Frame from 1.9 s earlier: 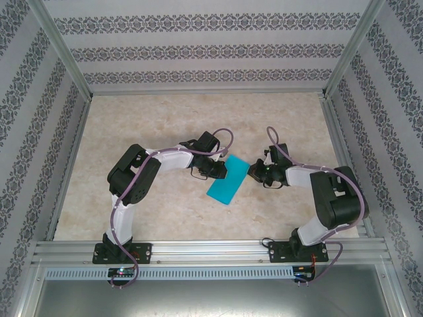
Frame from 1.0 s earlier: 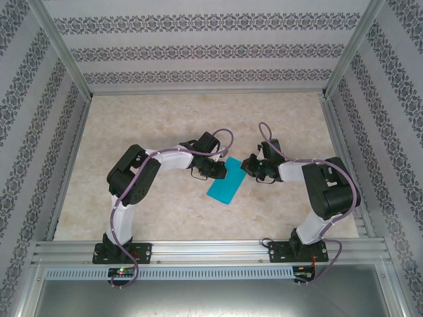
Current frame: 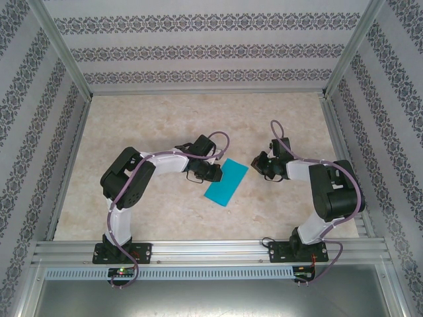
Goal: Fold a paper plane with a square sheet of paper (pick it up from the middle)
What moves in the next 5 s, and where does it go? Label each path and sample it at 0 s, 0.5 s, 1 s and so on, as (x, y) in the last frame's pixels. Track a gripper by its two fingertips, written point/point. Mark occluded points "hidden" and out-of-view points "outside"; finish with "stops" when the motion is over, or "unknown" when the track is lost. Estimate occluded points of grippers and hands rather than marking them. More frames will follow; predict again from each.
blue folded paper: (226, 182) (226, 182) (226, 182) (225, 182) (222, 181) (208, 176) (200, 173) (200, 172) stops
robot's left gripper: (217, 179)/(219, 180) (217, 180)/(219, 180) (217, 180)/(219, 180) (217, 180)/(219, 180) (215, 181)/(218, 182) (198, 171)/(207, 172) (182, 188)/(194, 186) (186, 191)/(197, 187) (185, 185)/(195, 180) (186, 179)/(196, 174) (189, 173)/(198, 168)
robot's right gripper: (253, 165)/(253, 165) (244, 164)/(249, 168) (236, 180)/(241, 184) (232, 176)/(236, 180) (230, 181)/(231, 181) (215, 174)/(215, 174) (207, 170)/(207, 170) stops

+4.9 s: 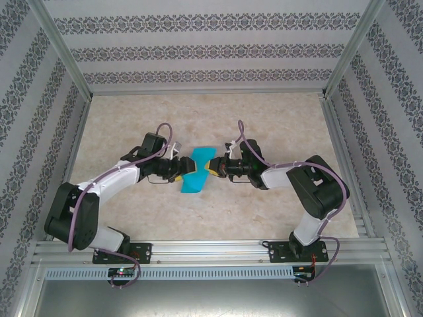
blue folded paper: (198, 170) (197, 169) (200, 167) (202, 171) (204, 176) (207, 179) (212, 182) (214, 183) stops
robot's left gripper: (188, 175)/(197, 170) (190, 169)/(198, 165) (189, 176)/(195, 172) (187, 180)/(189, 178) (191, 187)/(191, 187) (195, 192)/(195, 192) (197, 195)/(198, 195) (198, 195)/(199, 194) (202, 191)/(203, 191) (207, 191)/(208, 190) (213, 189)/(215, 189)
robot's right gripper: (205, 168)/(205, 168) (205, 166)/(205, 166) (208, 165)/(208, 165) (209, 165)/(209, 165) (209, 169)/(209, 169) (212, 175)/(215, 177) (224, 174)/(233, 177) (222, 180)/(225, 181) stops

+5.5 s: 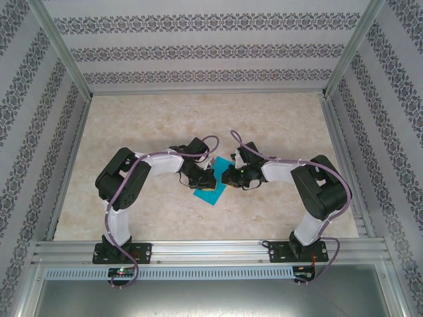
robot's left gripper: (214, 190)/(215, 190) (214, 189)/(215, 189) (216, 186)/(217, 186) (216, 186)/(217, 186) (215, 186)/(217, 185) (215, 186)/(218, 185) (215, 185)/(223, 184) (216, 185)/(219, 184) (216, 185)/(218, 185) stops

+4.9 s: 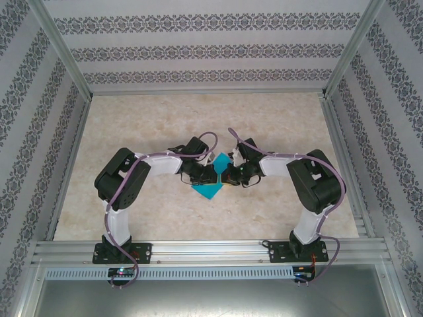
robot's left gripper: (215, 183)/(216, 182) (212, 176)/(214, 176) (210, 175)/(212, 175) (210, 175)/(212, 175) (211, 175)/(212, 175) (211, 176)/(212, 175) (211, 176)/(213, 176) (211, 176)/(213, 176) (211, 176)/(213, 176) (211, 176)/(213, 176) (207, 169)/(209, 168)
robot's right gripper: (222, 182)/(222, 182) (221, 183)/(221, 183) (222, 182)/(222, 182) (221, 176)/(223, 176) (209, 186)/(209, 186) (207, 193)/(207, 193) (206, 197)/(207, 198) (207, 194)/(207, 194) (208, 188)/(208, 188) (208, 190)/(208, 190) (210, 194)/(210, 194)

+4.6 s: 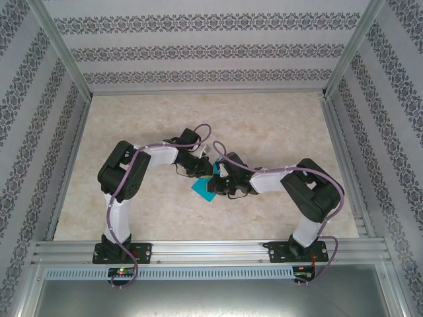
blue folded paper: (215, 178) (215, 181) (215, 184) (215, 184) (215, 185) (215, 185) (214, 184) (214, 184) (214, 183) (213, 169) (208, 165)
robot's left gripper: (211, 176)/(212, 175) (207, 168)/(208, 168) (204, 166)/(206, 165) (210, 177)/(212, 176) (209, 182)/(211, 182) (209, 182)/(212, 182) (206, 177)/(213, 176) (196, 178)/(207, 177) (187, 177)/(201, 173) (190, 168)/(201, 160) (203, 161)/(210, 152)
robot's right gripper: (208, 191)/(209, 191) (209, 195)/(209, 195) (210, 193)/(213, 194) (217, 184)/(219, 185) (220, 189)/(222, 190) (229, 189)/(233, 191) (227, 183)/(233, 186) (215, 185)/(221, 188) (212, 186)/(212, 186) (214, 167)/(214, 167) (213, 161)/(213, 161)

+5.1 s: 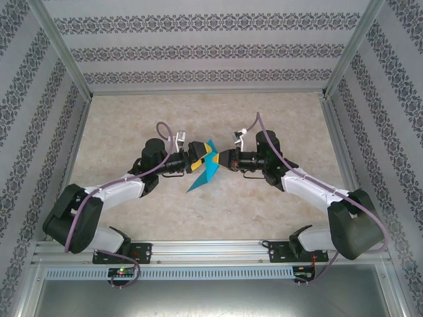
blue folded paper: (208, 165) (215, 158) (215, 160) (216, 158) (219, 155) (221, 154) (222, 153) (221, 154) (223, 157) (236, 168) (248, 178)
robot's left gripper: (205, 160)/(211, 150) (211, 157)/(216, 149) (212, 160)/(215, 156) (213, 161)/(214, 160) (214, 160)/(214, 159) (215, 159)/(216, 158) (215, 158)/(216, 157) (215, 158)/(216, 157) (213, 161)/(216, 158) (198, 157)/(206, 151) (188, 166)/(199, 158)
robot's right gripper: (213, 160)/(213, 160) (218, 162)/(218, 162) (218, 162)/(218, 162) (219, 161)/(219, 161) (225, 157)/(228, 161) (224, 162)/(229, 168) (216, 163)/(220, 169) (218, 162)/(220, 165) (222, 169)/(222, 170) (240, 173)/(240, 173) (247, 181)/(247, 181)

